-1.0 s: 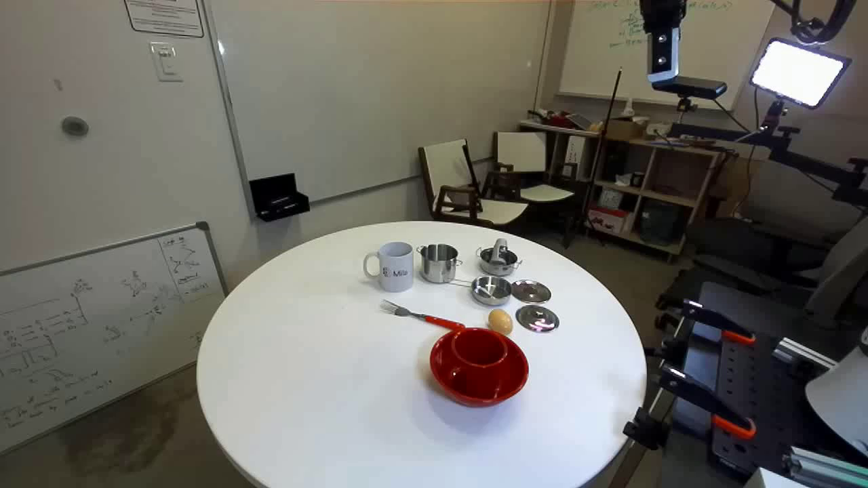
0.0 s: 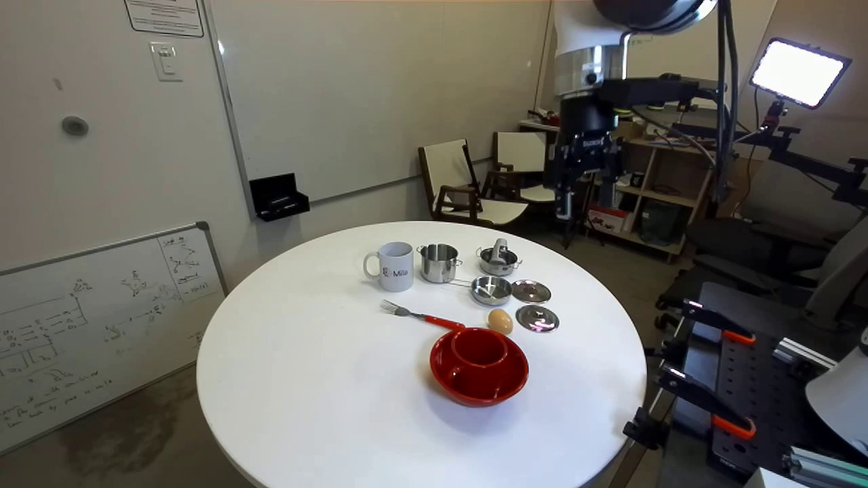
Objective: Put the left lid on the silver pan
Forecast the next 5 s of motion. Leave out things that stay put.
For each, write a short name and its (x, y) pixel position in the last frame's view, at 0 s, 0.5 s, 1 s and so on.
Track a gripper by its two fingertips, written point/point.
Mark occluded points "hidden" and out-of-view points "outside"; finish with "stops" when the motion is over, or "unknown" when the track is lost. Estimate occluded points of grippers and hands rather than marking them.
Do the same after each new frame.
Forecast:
silver lid: (537, 319) (537, 319) (537, 319) (537, 319) (537, 319) (537, 319) (537, 319) (538, 318) (539, 318) (539, 312) (538, 298)
gripper: (603, 205)/(564, 216) (598, 247)/(553, 260) (589, 264)/(544, 278) (580, 268)/(537, 278) (577, 285)/(536, 291) (570, 298)/(530, 304) (563, 305)/(525, 311) (553, 313)/(531, 315) (546, 313)/(537, 314) (545, 310)/(537, 311) (543, 289)/(535, 291)

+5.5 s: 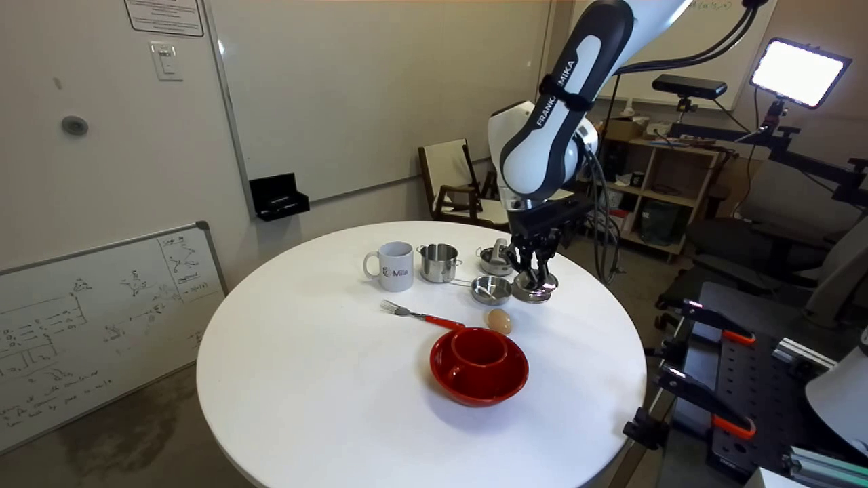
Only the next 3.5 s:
silver lid: (537, 282) (518, 278) (505, 282) (499, 284) (494, 287) stops
gripper: (541, 276)/(534, 279) (524, 271)/(518, 275) (510, 275)/(504, 280) (500, 276)/(495, 280) (498, 277)/(492, 282) (498, 276)/(489, 284) (502, 266)/(480, 284) (511, 238)/(485, 258)

